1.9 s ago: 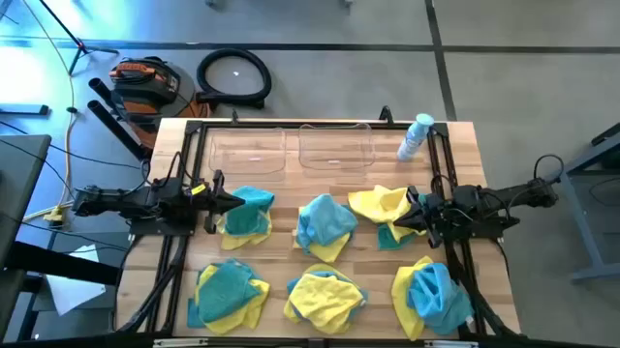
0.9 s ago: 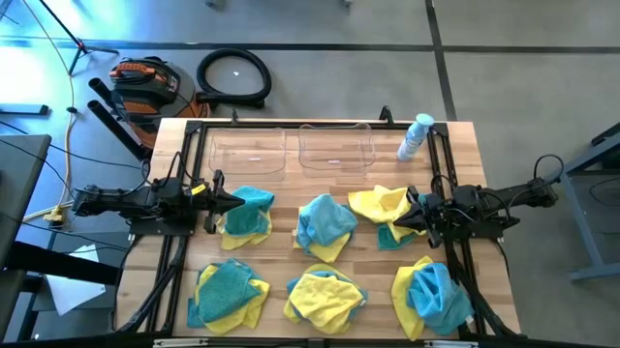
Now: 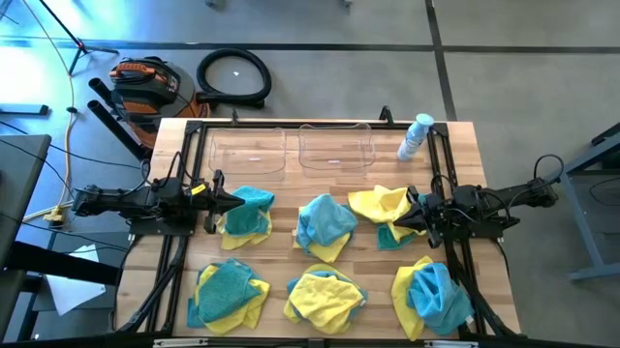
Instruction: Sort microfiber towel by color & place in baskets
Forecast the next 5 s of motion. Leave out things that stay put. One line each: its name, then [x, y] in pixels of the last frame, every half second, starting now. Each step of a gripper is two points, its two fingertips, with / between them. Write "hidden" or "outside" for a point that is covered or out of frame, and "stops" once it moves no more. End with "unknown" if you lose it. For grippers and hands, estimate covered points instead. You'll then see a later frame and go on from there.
robot's right gripper: [394, 224]/[394, 224] [394, 224]/[394, 224] [394, 224]/[394, 224] [394, 224]/[394, 224] [394, 224]/[394, 224] [390, 206]/[390, 206] [399, 184]/[399, 183] [418, 172]/[418, 172] [414, 193]/[421, 192] [402, 206]/[414, 204] [398, 214]/[409, 212]

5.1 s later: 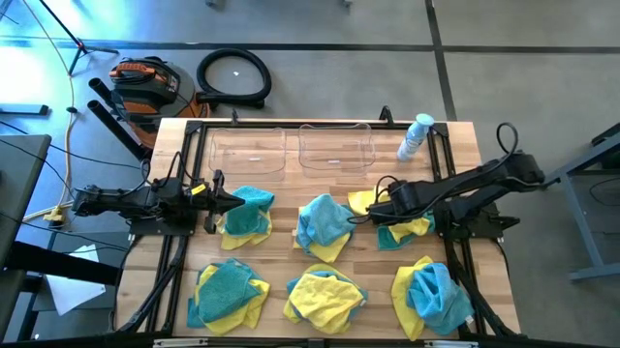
yellow microfiber towel: [387, 209] [383, 205] [356, 159] [337, 135] [334, 144] [332, 154] stops
robot's left gripper: [245, 203]/[245, 203] [245, 203]/[245, 203] [245, 203]/[245, 203] [245, 203]/[245, 203] [245, 203]/[245, 203] [245, 203]/[245, 203] [245, 203]/[245, 203] [245, 203]/[245, 203] [244, 199]/[244, 199] [254, 178]/[254, 178] [250, 180]/[250, 180]
robot's right gripper: [397, 215]/[406, 213] [401, 210]/[402, 210] [374, 136]/[374, 136] [349, 123]/[349, 123] [334, 142]/[334, 142] [331, 160]/[332, 160] [327, 154]/[333, 153] [345, 156]/[351, 152] [355, 181]/[355, 180] [382, 184]/[382, 183] [384, 187]/[384, 187]

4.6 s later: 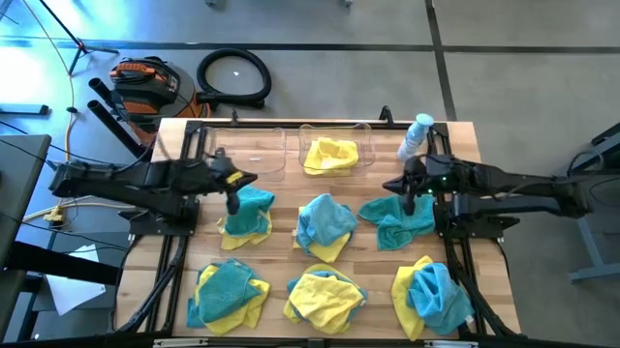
teal microfiber towel: [249, 210] [249, 210] [249, 210] [248, 210] [254, 190] [264, 157] [234, 152] [250, 157] stops
robot's left gripper: [258, 176]/[258, 176] [244, 187]/[244, 187] [239, 207]/[243, 208] [229, 207]/[238, 210] [238, 203]/[238, 204] [241, 137]/[241, 137] [234, 130]/[234, 130] [244, 147]/[244, 147] [243, 159]/[246, 159] [244, 157]/[251, 157] [243, 154]/[250, 154]
robot's right gripper: [383, 187]/[383, 187] [384, 186]/[384, 186] [387, 187]/[387, 187] [387, 187]/[387, 187] [385, 182]/[385, 182] [387, 166]/[387, 166] [387, 165]/[387, 165] [388, 164]/[388, 164] [388, 164]/[388, 164] stops

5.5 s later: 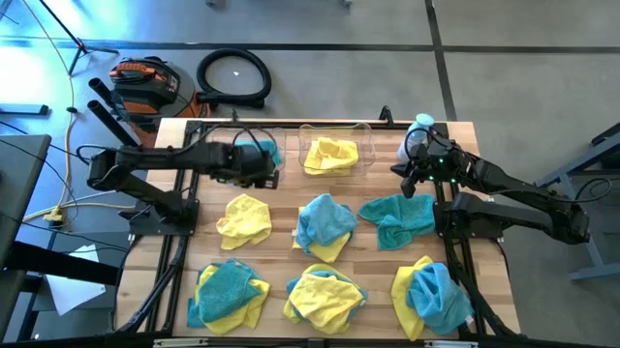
light blue microfiber towel: [325, 221] [325, 221] [325, 221] [325, 221] [325, 221] [325, 221] [323, 223] [313, 214] [291, 190] [268, 165] [255, 153]
robot's left gripper: [256, 180]/[262, 181] [258, 201]/[264, 204] [253, 200]/[258, 205] [242, 194]/[246, 199] stops
robot's right gripper: [390, 169]/[390, 169] [389, 171]/[389, 171] [381, 171]/[381, 171] [353, 188]/[353, 188] [346, 195]/[346, 195] [326, 205]/[329, 202] [315, 225]/[324, 214] [315, 218]/[316, 217] [304, 179]/[304, 179] [274, 143]/[274, 143] [260, 151]/[260, 150]

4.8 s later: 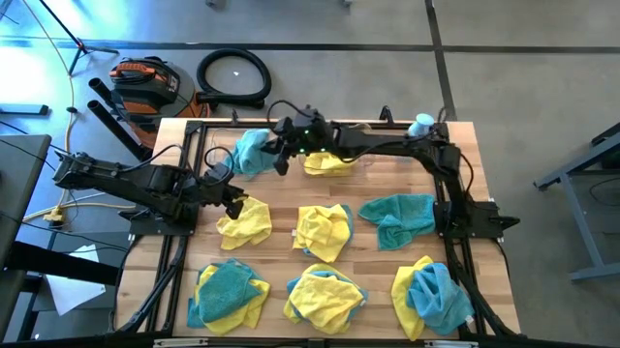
robot's left gripper: [244, 191]/[248, 195] [244, 191]/[248, 195] [244, 191]/[248, 195] [244, 190]/[248, 195] [244, 191]/[248, 195] [258, 194]/[261, 197] [266, 199]/[269, 200] [265, 205]/[269, 206] [264, 211]/[273, 214] [305, 247]/[311, 254] [312, 280]/[317, 287]
robot's right gripper: [262, 148]/[262, 148] [264, 150]/[267, 145] [287, 148]/[293, 142] [305, 167]/[305, 166] [311, 206]/[311, 206] [356, 205]/[356, 205] [378, 206]/[378, 206] [384, 213]/[384, 213] stops

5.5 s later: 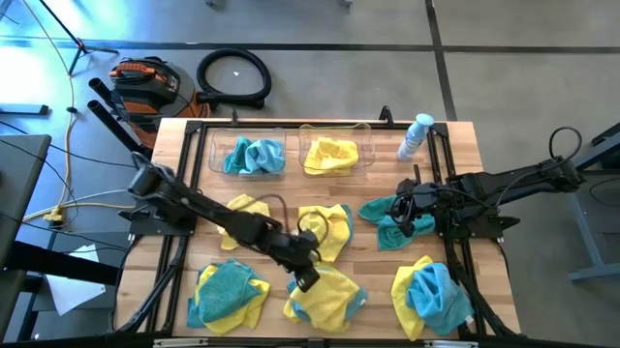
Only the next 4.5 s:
yellow microfiber towel: [324, 299] [320, 199] [326, 153] [340, 145] stops
robot's left gripper: [316, 274]/[316, 274] [316, 185]/[316, 185] [324, 135]/[324, 135] [344, 126]/[344, 126] [347, 148]/[347, 148] [346, 154]/[348, 157] [342, 142]/[346, 148] [335, 146]/[338, 151] [336, 187]/[341, 193] [310, 225]/[315, 232]
robot's right gripper: [386, 213]/[386, 213] [385, 210]/[385, 210] [384, 198]/[384, 198] [383, 190]/[383, 190] [384, 187]/[384, 187] [384, 187]/[384, 187] [384, 188]/[384, 188] [385, 188]/[385, 188] [390, 202]/[390, 202] [390, 202]/[390, 202]

